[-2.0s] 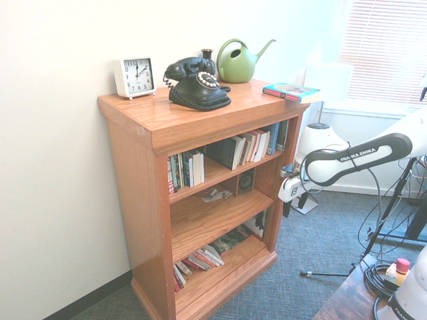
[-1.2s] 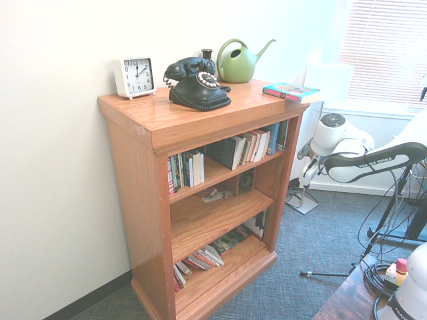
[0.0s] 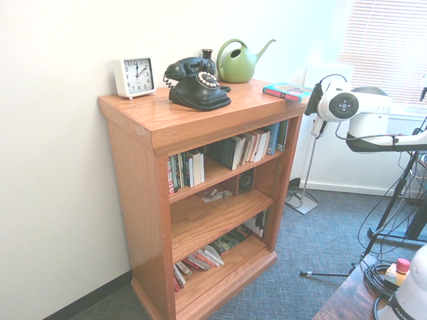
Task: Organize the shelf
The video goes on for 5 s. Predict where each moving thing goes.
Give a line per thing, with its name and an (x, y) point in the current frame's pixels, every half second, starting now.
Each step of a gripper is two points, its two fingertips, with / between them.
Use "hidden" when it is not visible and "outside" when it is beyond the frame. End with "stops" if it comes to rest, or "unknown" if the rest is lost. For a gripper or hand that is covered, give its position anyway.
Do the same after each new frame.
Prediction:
teal and red book: (291, 93) (291, 93) (291, 93) (291, 93) (291, 93) (291, 92) (294, 90) (307, 91) (324, 98) (317, 121) (298, 147)
robot gripper: (311, 119)/(318, 97) (306, 113)/(312, 91) (302, 108)/(307, 88) (299, 104)/(303, 89) (297, 101)/(300, 89) (298, 99)/(300, 92) (301, 98)/(303, 91) (313, 97)/(316, 91) (330, 104)/(334, 99) (323, 127)/(327, 123) (305, 153)/(309, 149)

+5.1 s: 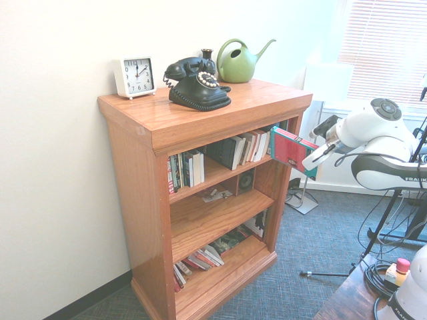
teal and red book: (294, 153) (277, 163) (256, 171) (240, 173) (233, 174) (225, 173) (219, 169) (214, 168) (211, 166) (209, 163) (208, 163)
robot gripper: (301, 159)/(306, 155) (285, 169)/(289, 165) (264, 176)/(268, 172) (248, 177)/(252, 173) (240, 179)/(245, 175) (232, 177)/(237, 173) (224, 174)/(229, 170) (218, 175)/(223, 171) (214, 173)/(219, 169) (211, 169)/(217, 165) (209, 169)/(217, 163)

